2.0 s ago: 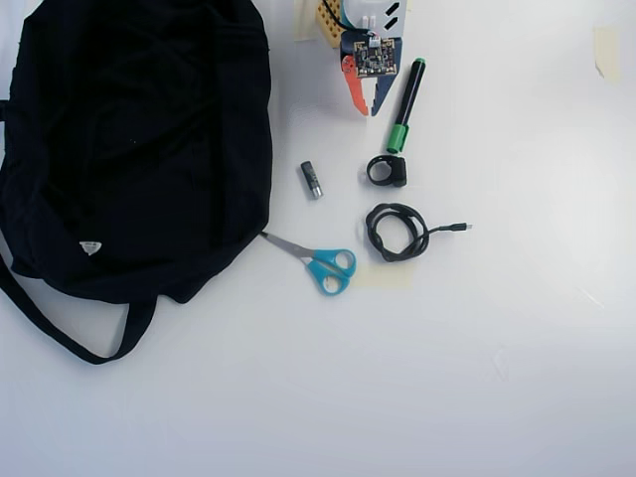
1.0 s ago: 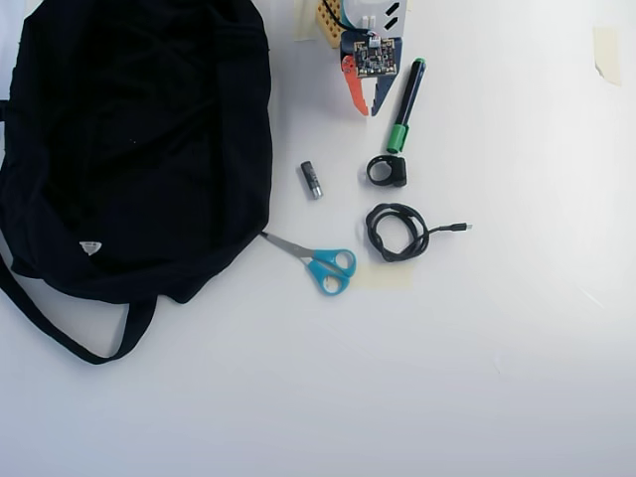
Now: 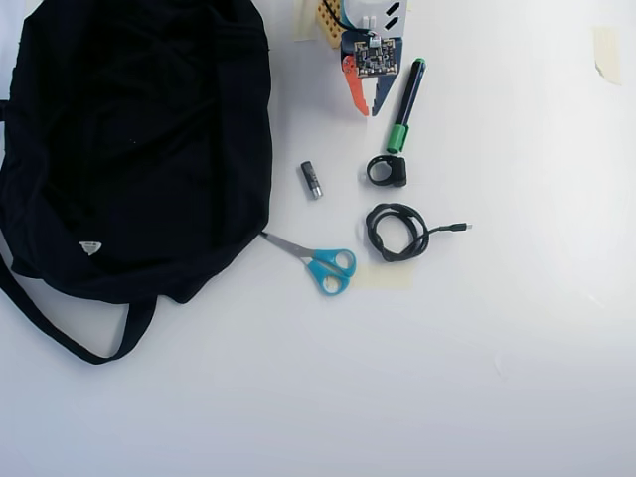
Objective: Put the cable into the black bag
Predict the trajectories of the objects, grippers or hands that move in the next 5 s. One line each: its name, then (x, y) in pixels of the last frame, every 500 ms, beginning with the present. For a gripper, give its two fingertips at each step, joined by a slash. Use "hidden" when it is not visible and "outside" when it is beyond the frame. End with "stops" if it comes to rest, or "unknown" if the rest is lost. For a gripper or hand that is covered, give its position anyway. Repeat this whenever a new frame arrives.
gripper: (374, 117)/(374, 117) (396, 148)/(396, 148) (433, 198)/(433, 198) (422, 271)/(422, 271) (424, 281)/(424, 281) (414, 259)/(414, 259) (409, 203)/(409, 203) (412, 182)/(412, 182) (411, 183)/(411, 183) (413, 217)/(413, 218) (423, 216)/(419, 228)

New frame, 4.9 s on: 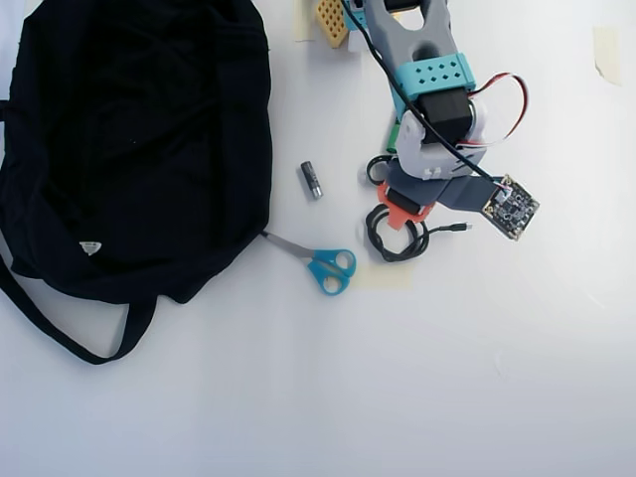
coiled black cable: (403, 232) (403, 232) (403, 232) (403, 232) (403, 232) (403, 232) (404, 229) (406, 225) (406, 223) (406, 222) (405, 211)
gripper: (418, 217)/(414, 230) (424, 216)/(420, 236) (411, 224)/(406, 249) (410, 228)/(405, 261) (410, 237)/(406, 269) (404, 237)/(400, 269) (402, 238)/(397, 268) (401, 238)/(400, 249) (400, 238)/(398, 249) (400, 238)/(398, 249) (399, 238)/(399, 241)

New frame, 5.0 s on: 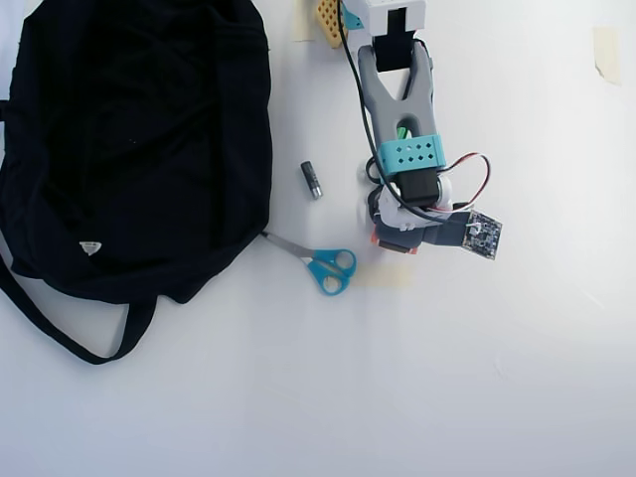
coiled black cable: (405, 211) (418, 212) (465, 212) (494, 221) (455, 247) (338, 253) (197, 203) (89, 126) (121, 134) stops
gripper: (399, 238)/(399, 241) (408, 247)/(408, 249) (460, 241)/(459, 243) (477, 243)/(476, 245) (422, 260)/(420, 261) (319, 258)/(316, 258) (198, 218)/(195, 217) (105, 136)/(102, 134) (111, 136)/(93, 123) (221, 128)/(198, 120) (343, 119)/(328, 119)

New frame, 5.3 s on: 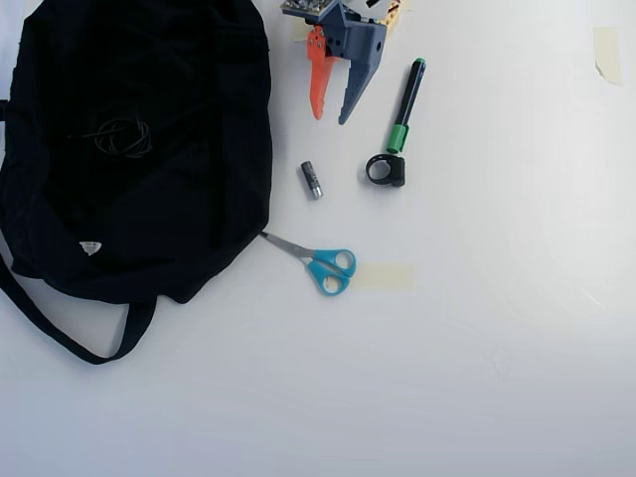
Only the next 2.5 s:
gripper: (344, 133)/(332, 132) (347, 131)/(347, 131) (358, 118)/(358, 118) stops

